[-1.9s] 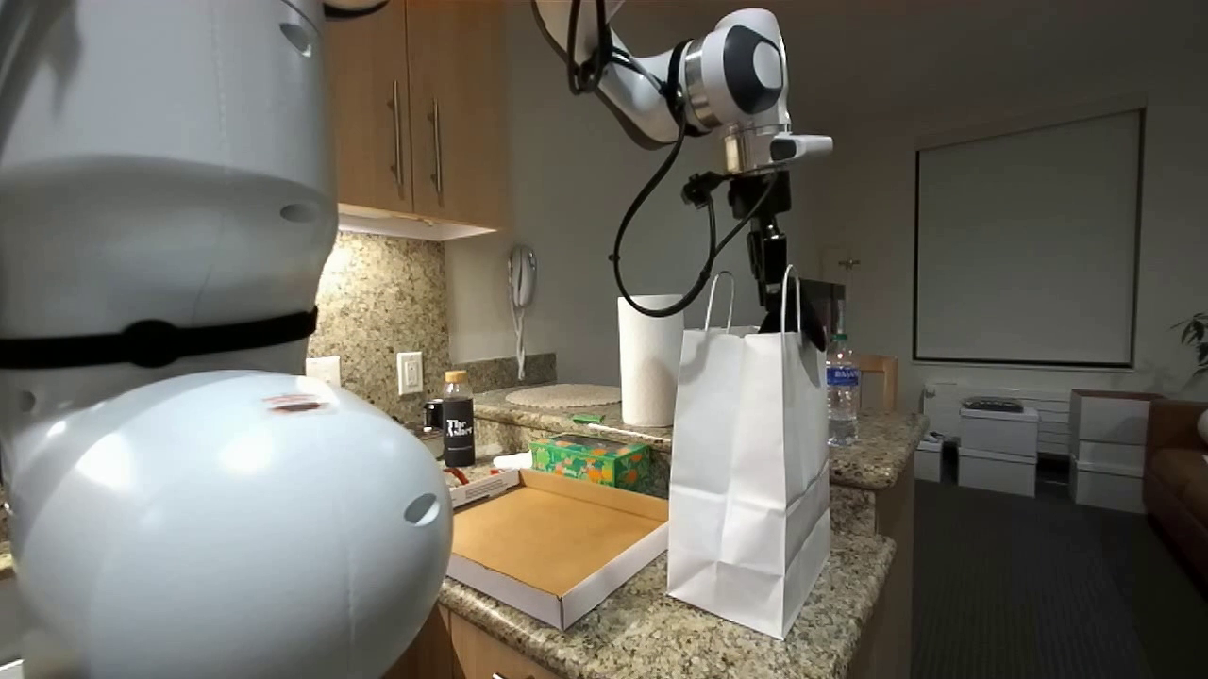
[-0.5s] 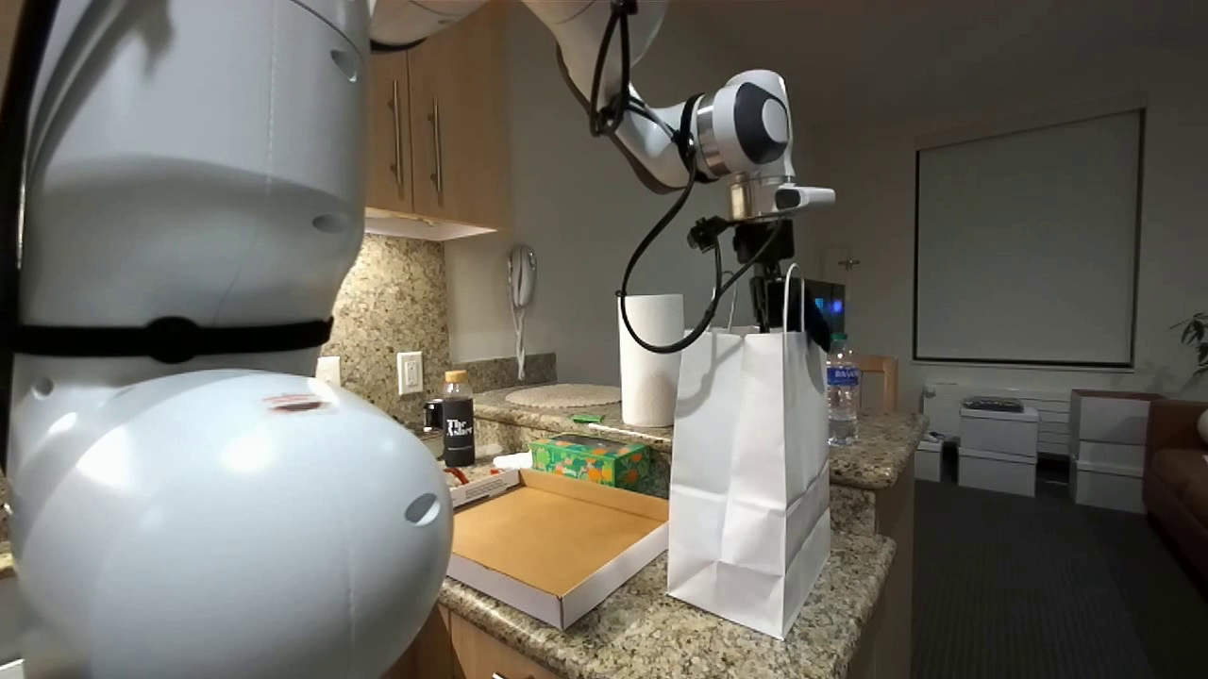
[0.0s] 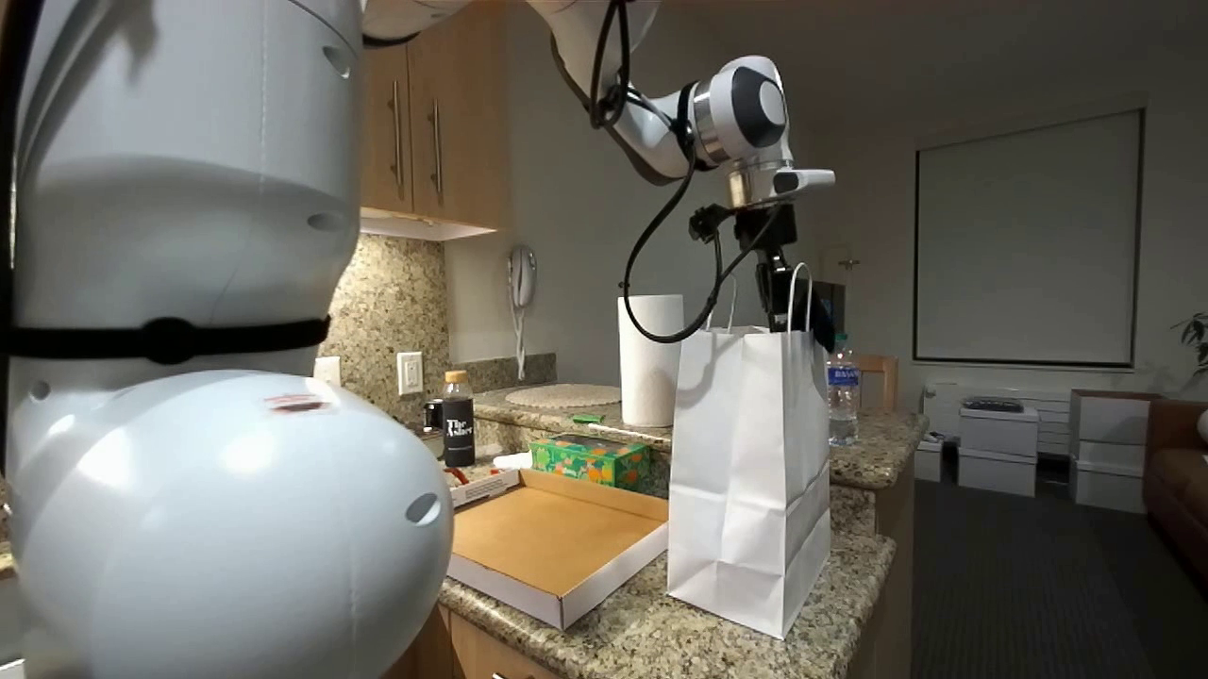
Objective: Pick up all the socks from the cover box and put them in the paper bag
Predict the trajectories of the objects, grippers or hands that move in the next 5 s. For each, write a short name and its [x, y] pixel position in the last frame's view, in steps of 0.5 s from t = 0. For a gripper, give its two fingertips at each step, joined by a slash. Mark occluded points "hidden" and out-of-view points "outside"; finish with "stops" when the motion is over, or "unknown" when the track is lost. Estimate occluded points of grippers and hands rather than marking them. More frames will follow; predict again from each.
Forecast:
gripper: [785, 340]/[782, 338] [789, 311]/[781, 310] [790, 314]/[783, 317] [789, 324]/[787, 325] [789, 325]/[788, 325] [765, 327]/[765, 327] [759, 317]/[759, 316] [762, 318]/[761, 317] [770, 283]/[767, 276] [772, 223]/[771, 204] [814, 226]/[805, 208]

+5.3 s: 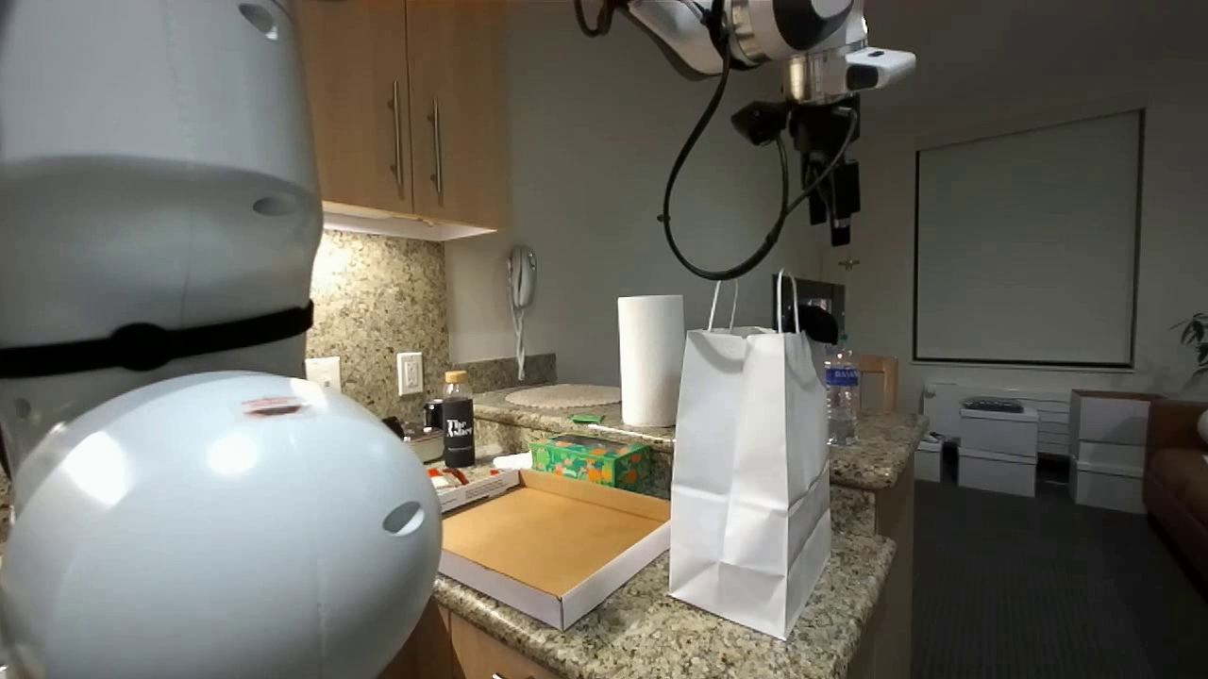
gripper: [840, 243]/[820, 224] [851, 302]/[824, 277] [876, 340]/[850, 310] [880, 371]/[847, 348] [864, 374]/[831, 353] [871, 342]/[840, 317] [841, 339]/[810, 311] [842, 313]/[807, 286] [792, 212]/[748, 194] [659, 177]/[614, 165] [570, 237]/[528, 230]

